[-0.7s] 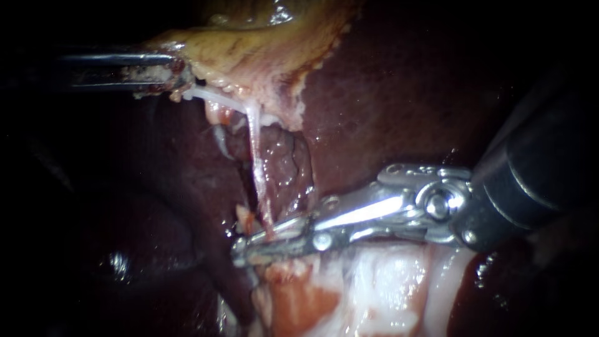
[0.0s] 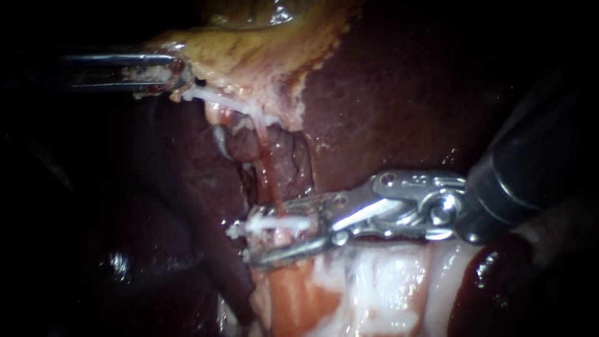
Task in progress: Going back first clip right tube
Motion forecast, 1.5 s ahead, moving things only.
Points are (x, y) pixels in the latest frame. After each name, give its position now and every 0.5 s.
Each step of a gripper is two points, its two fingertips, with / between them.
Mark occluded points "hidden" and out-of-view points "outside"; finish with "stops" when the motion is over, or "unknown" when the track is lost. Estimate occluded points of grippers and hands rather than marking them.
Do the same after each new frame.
white surgical clip: (271, 225) (273, 227) (274, 227) (285, 239)
white surgical clip: (217, 99) (217, 99) (220, 101) (253, 124)
yellow-green gallbladder: (264, 45) (264, 45) (266, 47) (284, 56)
left gripper: (185, 65)/(181, 85) (184, 66)/(180, 86) (186, 67)/(182, 88) (227, 91)/(221, 110)
right gripper: (254, 213)/(252, 265) (318, 182)/(320, 241) (357, 169)/(356, 227) (362, 168)/(362, 229)

